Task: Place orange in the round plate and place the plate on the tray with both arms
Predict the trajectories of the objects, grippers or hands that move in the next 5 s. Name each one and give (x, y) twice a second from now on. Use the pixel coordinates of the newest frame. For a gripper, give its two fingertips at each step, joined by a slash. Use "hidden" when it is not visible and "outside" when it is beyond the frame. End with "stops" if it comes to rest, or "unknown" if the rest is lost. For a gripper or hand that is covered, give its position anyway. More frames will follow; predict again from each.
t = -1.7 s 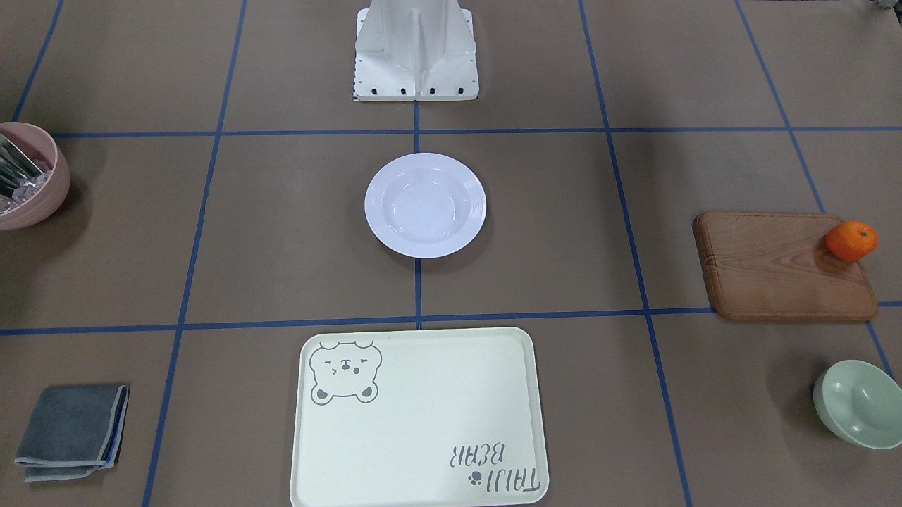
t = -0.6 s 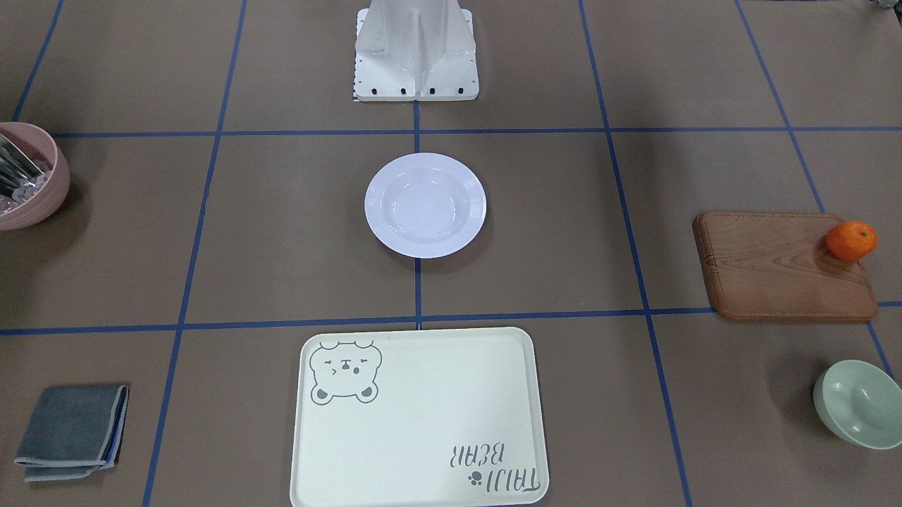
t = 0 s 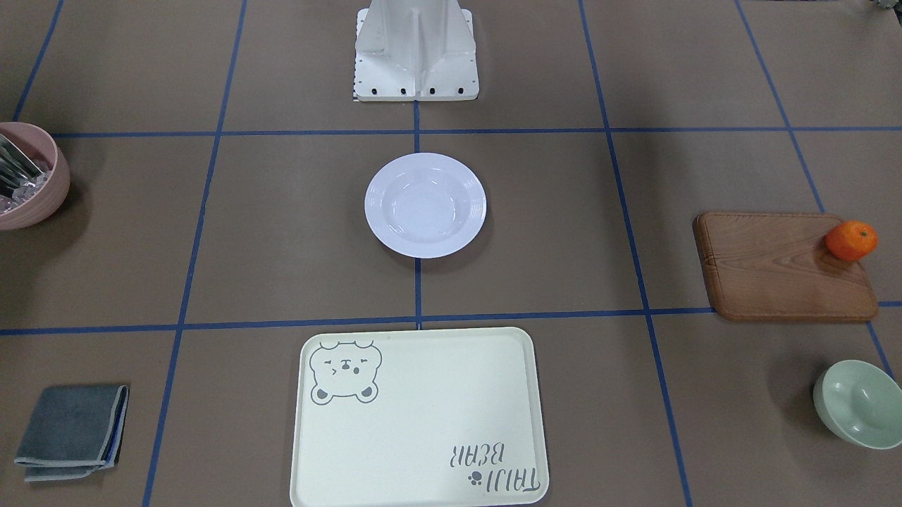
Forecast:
orange: (851, 241) (851, 241) (851, 241) (851, 241) (851, 241) (850, 240) (849, 240) (792, 235) (660, 223) (560, 216) (503, 213)
robot's left gripper: outside outside outside/(887, 220) (890, 233)/(845, 233) (888, 238)/(843, 239) (880, 247)/(834, 248) (873, 242)/(832, 243) (853, 238)/(817, 239) (732, 233)/(692, 242) (530, 196)/(493, 210) (463, 206)/(428, 220)

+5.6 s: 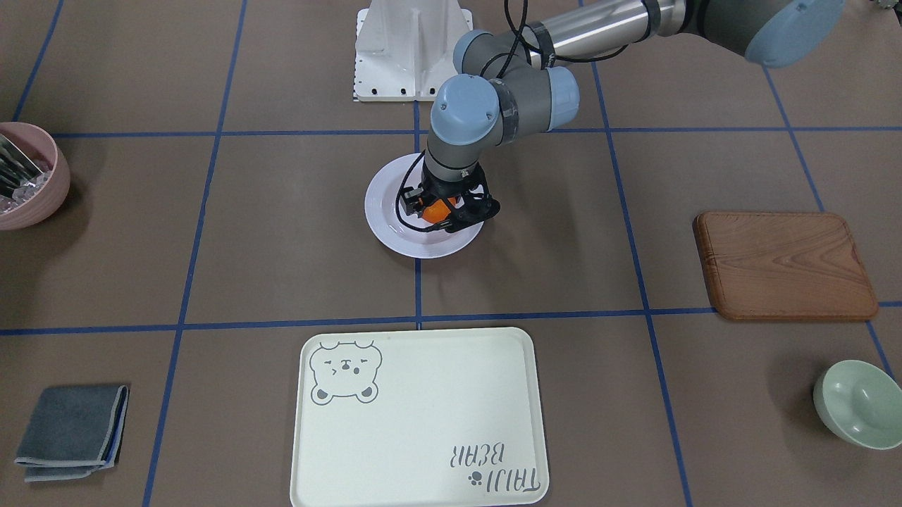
robot's left gripper: (453, 201)/(419, 214) (454, 199)/(411, 213) (507, 212)/(460, 223) (612, 257)/(563, 269) (688, 282)/(637, 296) (741, 290)/(685, 299) (763, 296)/(707, 306) stops
robot's right gripper: outside outside outside (158, 268)/(107, 273) (286, 247)/(249, 252) (351, 224)/(322, 233) (378, 206)/(351, 217) (381, 209)/(354, 218) (393, 213)/(366, 221) (401, 207)/(374, 216) (408, 201)/(380, 211)

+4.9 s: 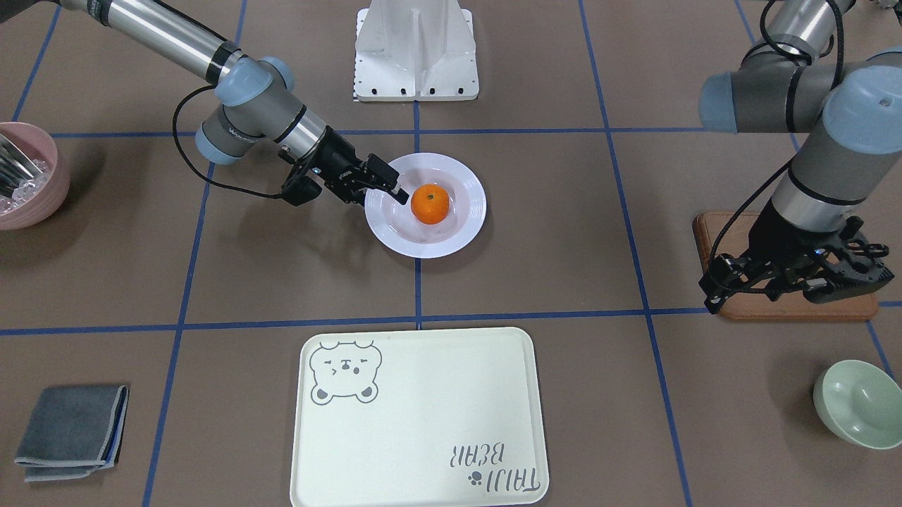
orange: (430, 204) (438, 205) (446, 205) (461, 213) (465, 257) (456, 326) (448, 396) (443, 413) (440, 410) stops
white round plate: (426, 204) (434, 205) (442, 207) (452, 206) (453, 244) (446, 312) (439, 379) (435, 397) stops
robot's left gripper: (767, 298)/(711, 309) (767, 298)/(711, 309) (767, 297)/(712, 308) (767, 297)/(711, 308) (768, 297)/(713, 308) (768, 297)/(713, 308) (768, 297)/(713, 308) (768, 297)/(713, 308) (768, 297)/(713, 309) (770, 295)/(715, 306) (821, 267)/(766, 272)
robot's right gripper: (406, 203)/(379, 212) (413, 198)/(386, 207) (413, 202)/(396, 207) (412, 203)/(409, 204) (424, 210)/(421, 212) (419, 287)/(416, 288) (402, 369)/(399, 368) (399, 375)/(396, 373) (389, 375)/(368, 368) (268, 353)/(216, 343) (39, 277)/outside

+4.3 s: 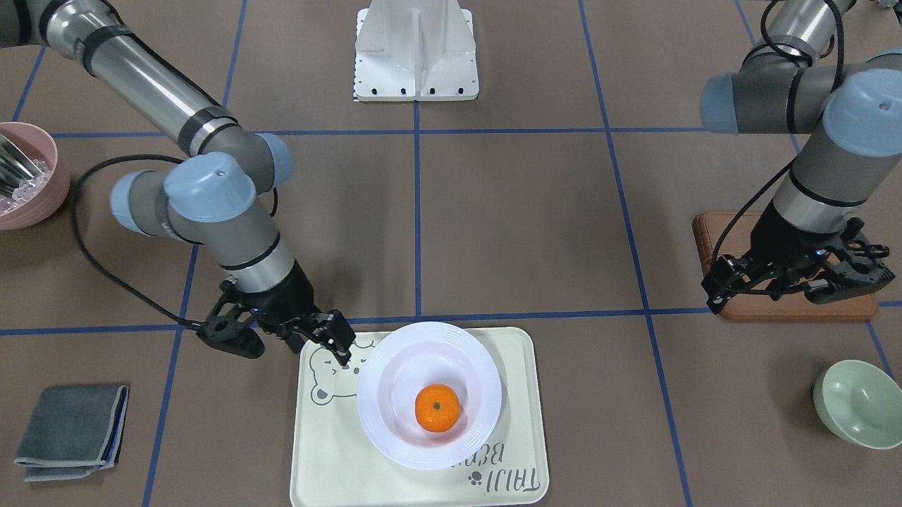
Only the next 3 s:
robot's left gripper: (769, 297)/(714, 309) (786, 283)/(732, 292) (886, 238)/(830, 236) outside/(901, 182) outside stops
robot's right gripper: (342, 363)/(300, 353) (139, 314)/(77, 313) outside outside outside stops

